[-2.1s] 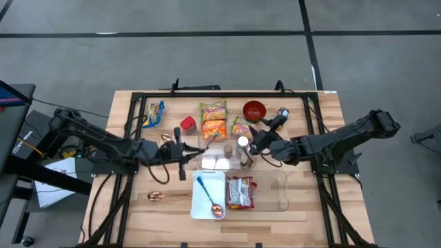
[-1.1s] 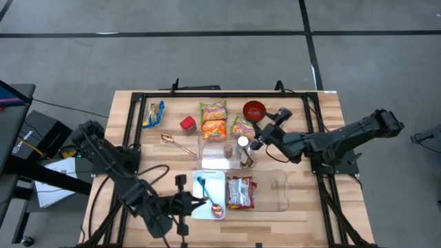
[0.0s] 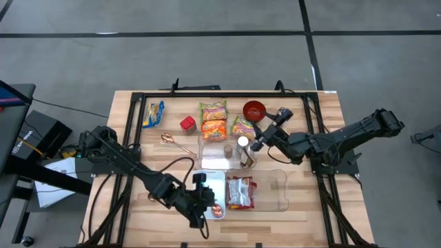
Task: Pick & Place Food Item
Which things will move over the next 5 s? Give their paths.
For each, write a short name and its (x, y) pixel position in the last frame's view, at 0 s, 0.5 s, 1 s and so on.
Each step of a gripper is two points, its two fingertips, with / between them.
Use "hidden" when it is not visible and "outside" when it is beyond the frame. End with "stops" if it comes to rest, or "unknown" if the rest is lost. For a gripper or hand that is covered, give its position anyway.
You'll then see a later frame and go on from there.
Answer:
robot's left gripper: (214, 202)/(214, 202) (215, 201)/(215, 201) (215, 200)/(215, 203) (216, 198)/(215, 207) (215, 198)/(213, 206) (189, 197)/(189, 204) (179, 177)/(181, 184) (181, 138)/(186, 143) (172, 112)/(180, 119) (187, 105)/(192, 113) (190, 118)/(195, 126)

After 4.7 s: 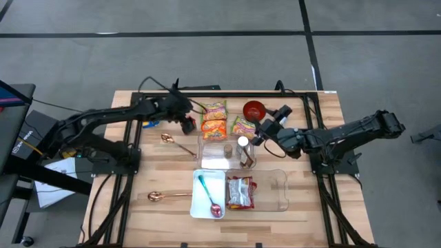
red-lidded spice container: (189, 126) (189, 126) (189, 126) (189, 126) (189, 126) (194, 117) (198, 109) (209, 123) (216, 142) (217, 148) (216, 148)
robot's left gripper: (190, 112)/(194, 120) (189, 118)/(193, 126) (184, 118)/(190, 126) (184, 119)/(190, 127) (184, 120)/(190, 126) (185, 118)/(190, 124) (193, 101)/(198, 109) (207, 114)/(210, 123) (215, 137)/(216, 147) (215, 141)/(216, 150) (214, 143)/(215, 152)

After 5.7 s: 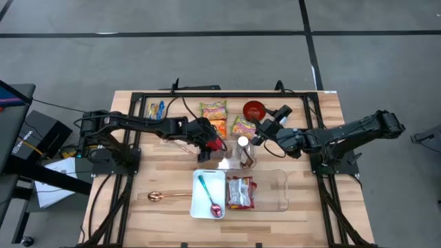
robot's left gripper: (214, 141)/(215, 150) (215, 139)/(216, 150) (216, 129)/(217, 140) (195, 115)/(198, 126) (193, 121)/(196, 130) (198, 125)/(200, 135) (197, 137)/(199, 147) (197, 136)/(199, 146) (198, 135)/(201, 145) (202, 138)/(204, 148) (204, 142)/(205, 153)
robot's right gripper: (252, 116)/(260, 107) (252, 116)/(260, 107) (253, 116)/(260, 107) (253, 116)/(260, 107) (253, 115)/(261, 106) (265, 104)/(273, 97) (279, 101)/(288, 96) (285, 103)/(295, 100) (282, 114)/(291, 114) (277, 118)/(286, 118) (276, 119)/(287, 119)

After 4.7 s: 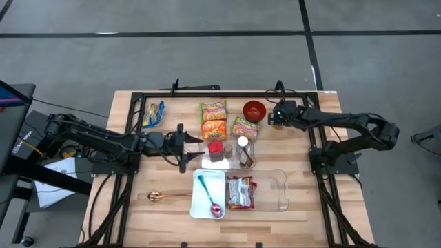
spice jar with tan lid: (280, 119) (280, 119) (281, 120) (285, 123) (279, 129) (267, 137) (256, 154) (247, 165) (241, 170) stops
robot's left gripper: (204, 142)/(205, 152) (204, 142)/(205, 153) (204, 142)/(205, 153) (204, 142)/(205, 153) (209, 152)/(208, 163) (220, 151)/(222, 165) (234, 155)/(229, 173) (243, 156)/(237, 175) (242, 160)/(234, 179) (240, 162)/(233, 178) (240, 162)/(234, 175)
robot's right gripper: (277, 118)/(286, 118) (276, 120)/(288, 120) (279, 123)/(290, 121) (282, 126)/(293, 123) (276, 127)/(286, 123) (264, 142)/(269, 133) (257, 163)/(258, 152) (250, 174)/(248, 161) (242, 178)/(241, 164) stops

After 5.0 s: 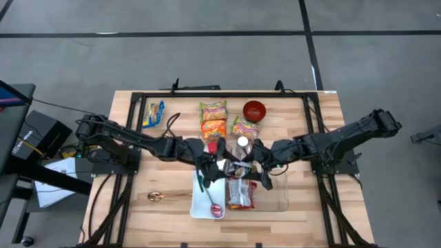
spice jar with tan lid: (240, 169) (239, 166) (235, 159) (234, 151) (232, 142) (232, 142) (233, 141) (232, 146) (232, 150) (232, 146) (239, 131)
robot's left gripper: (240, 162)/(234, 175) (238, 160)/(233, 173) (231, 149)/(229, 164) (226, 134)/(225, 149) (228, 134)/(227, 149) (228, 132)/(227, 147) (228, 132)/(227, 147) (229, 139)/(225, 154) (229, 141)/(225, 156) (229, 141)/(225, 157) (210, 120)/(213, 141)
robot's right gripper: (242, 178)/(240, 164) (242, 173)/(240, 157) (246, 167)/(245, 150) (248, 157)/(251, 146) (247, 149)/(253, 138) (247, 150)/(255, 136) (244, 157)/(255, 139) (238, 162)/(247, 142) (237, 164)/(243, 145) (237, 158)/(242, 145) (243, 144)/(250, 132)

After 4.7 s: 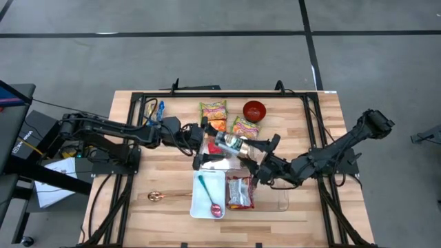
spice jar with tan lid: (232, 143) (241, 128) (237, 135) (238, 144) (237, 151) (235, 155) stops
robot's left gripper: (228, 138)/(225, 157) (196, 117)/(201, 137) (184, 123)/(189, 141) (182, 124)/(187, 142) (182, 124)/(187, 142) (182, 129)/(186, 147) (182, 129)/(186, 147) (182, 129)/(186, 147) (182, 130)/(185, 147) (184, 128)/(188, 147) (187, 122)/(192, 140)
robot's right gripper: (238, 154)/(244, 141) (247, 131)/(256, 119) (241, 145)/(243, 131) (240, 162)/(241, 149) (240, 160)/(240, 148) (236, 161)/(235, 149) (235, 161)/(234, 149) (235, 160)/(233, 143) (237, 136)/(240, 116) (252, 128)/(263, 112) (248, 97)/(259, 86)

